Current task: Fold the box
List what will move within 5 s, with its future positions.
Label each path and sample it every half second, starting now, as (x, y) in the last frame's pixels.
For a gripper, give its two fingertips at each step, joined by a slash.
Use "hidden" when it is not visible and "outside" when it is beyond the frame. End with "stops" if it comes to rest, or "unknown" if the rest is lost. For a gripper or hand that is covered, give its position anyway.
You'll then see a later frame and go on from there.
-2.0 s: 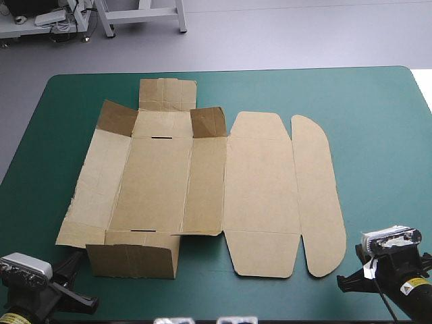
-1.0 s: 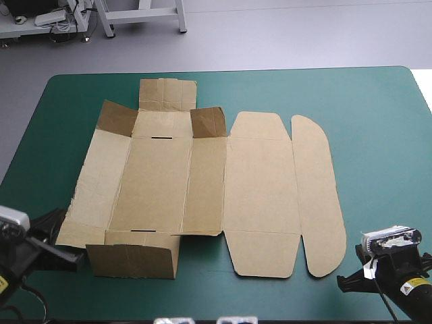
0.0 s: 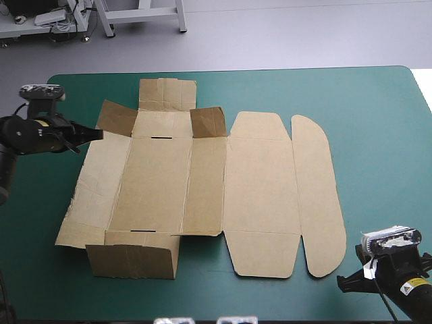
brown cardboard box: (205, 187) (205, 187) (205, 187) (205, 187) (205, 187) (205, 187) (206, 187) (212, 187) (225, 188) (238, 189) (246, 191)
left gripper: (71, 124)/(73, 128) (54, 148)/(54, 164) (59, 159)/(49, 176) (68, 169)/(46, 183) (81, 178)/(53, 193) (105, 183)/(74, 196) (110, 189)/(92, 196) (112, 187)/(108, 189) (127, 170)/(123, 170) (142, 152)/(138, 151) (178, 117)/(178, 114)

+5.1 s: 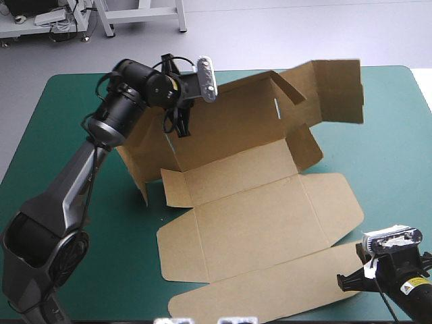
brown cardboard box: (248, 191) (255, 214) (259, 219) (261, 222) (261, 223) (260, 222) (260, 221) (258, 221) (255, 222) (253, 222) (251, 222)
left gripper: (187, 108)/(188, 104) (216, 131)/(216, 127) (221, 136)/(221, 137) (224, 140)/(224, 145) (224, 140)/(224, 146) (223, 140)/(223, 145) (221, 138)/(221, 144) (220, 137)/(220, 143) (218, 138)/(218, 143) (219, 139)/(219, 144) (225, 139)/(225, 144)
right gripper: (356, 246)/(361, 244) (357, 244)/(362, 242) (359, 235)/(364, 233) (371, 194)/(376, 191) (371, 123)/(374, 119) (359, 102)/(361, 98) (349, 116)/(351, 112) (344, 131)/(346, 128) (352, 149)/(354, 145) (339, 153)/(340, 149) (329, 162)/(330, 158)

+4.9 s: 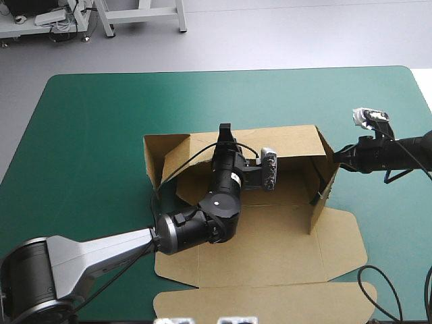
brown cardboard box: (251, 222) (251, 222) (250, 221) (251, 221) (254, 220) (258, 219) (259, 219) (260, 219) (266, 220) stops
left gripper: (225, 139)/(225, 144) (225, 138)/(225, 143) (226, 136)/(226, 141) (226, 135)/(226, 140) (226, 135)/(226, 140) (227, 134)/(227, 140) (227, 133)/(227, 142) (239, 128)/(233, 159) (270, 143)/(255, 171) (278, 153)/(256, 171) (239, 105)/(196, 115)
right gripper: (330, 161)/(331, 157) (327, 167)/(328, 163) (323, 174)/(325, 169) (320, 177)/(322, 172) (317, 170)/(320, 165) (313, 163)/(317, 158) (312, 160)/(316, 155) stops

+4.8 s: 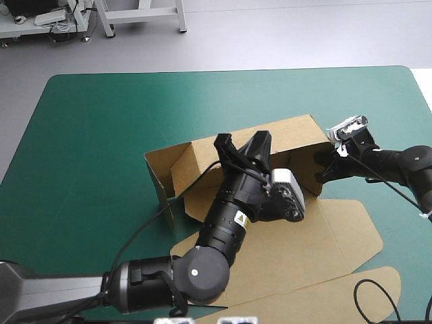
brown cardboard box: (266, 220) (266, 220) (266, 220) (260, 214) (242, 210) (232, 197) (224, 188) (224, 188) (224, 188) (225, 188) (224, 179)
left gripper: (265, 132)/(229, 147) (189, 56)/(132, 57) (118, 64)/(77, 56) (71, 94)/(62, 95) (50, 116)/(52, 120) (55, 121)/(56, 126) (70, 129)/(72, 133) (73, 132)/(74, 136) (74, 133)/(75, 137) (76, 132)/(77, 136) (79, 131)/(80, 135)
right gripper: (314, 159)/(318, 154) (315, 159)/(319, 154) (315, 158)/(319, 153) (307, 147)/(311, 143) (290, 139)/(295, 138) (280, 132)/(285, 131) (278, 121)/(284, 121) (285, 82)/(307, 85) (281, 112)/(299, 114) (278, 140)/(289, 140) (274, 127)/(279, 127)

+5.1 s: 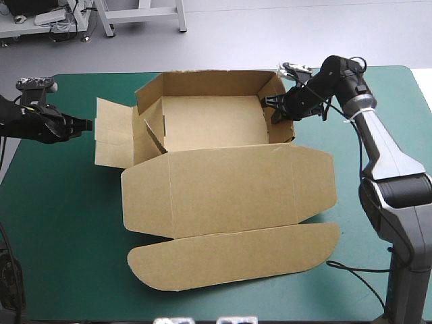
brown cardboard box: (222, 176) (227, 125) (218, 127) (220, 130) (227, 132) (233, 132) (231, 136) (229, 138) (228, 142) (229, 142) (226, 145)
left gripper: (78, 131)/(80, 135) (66, 110)/(68, 115) (90, 81)/(91, 85) (109, 66)/(111, 70) (118, 64)/(119, 68) (121, 63)/(122, 67) (133, 67)/(135, 71) (142, 69)/(143, 73) (154, 78)/(154, 82) (158, 78)/(159, 83) (159, 88)/(159, 94)
right gripper: (272, 122)/(277, 122) (303, 77)/(308, 77) (303, 66)/(308, 67) (302, 65)/(307, 66) (301, 69)/(306, 71) (300, 73)/(305, 75) (292, 76)/(297, 78) (285, 76)/(290, 78) (280, 77)/(285, 78) (281, 77)/(286, 78) (278, 79)/(282, 80)

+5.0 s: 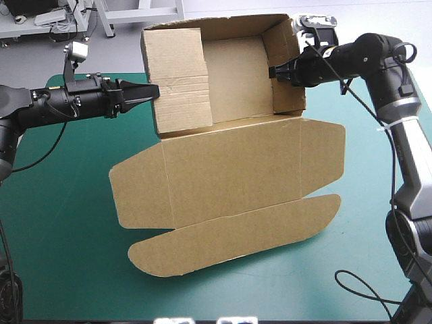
brown cardboard box: (226, 145) (216, 153) (199, 159) (192, 164) (212, 186) (220, 217) (220, 223) (219, 223) (222, 219) stops
left gripper: (159, 88)/(159, 94) (149, 106)/(149, 111) (132, 112)/(131, 117) (124, 115)/(122, 119) (148, 133)/(144, 135) (168, 159)/(163, 160) (171, 164)/(166, 164) (172, 164)/(167, 165) (192, 168)/(149, 160) (190, 165)/(148, 157) (173, 133)/(135, 128)
right gripper: (277, 79)/(282, 80) (260, 87)/(265, 87) (249, 97)/(253, 96) (246, 105)/(251, 104) (262, 121)/(267, 121) (271, 157)/(275, 157) (269, 165)/(273, 165) (267, 167)/(272, 167) (258, 164)/(283, 159) (262, 157)/(289, 151) (269, 129)/(295, 125)

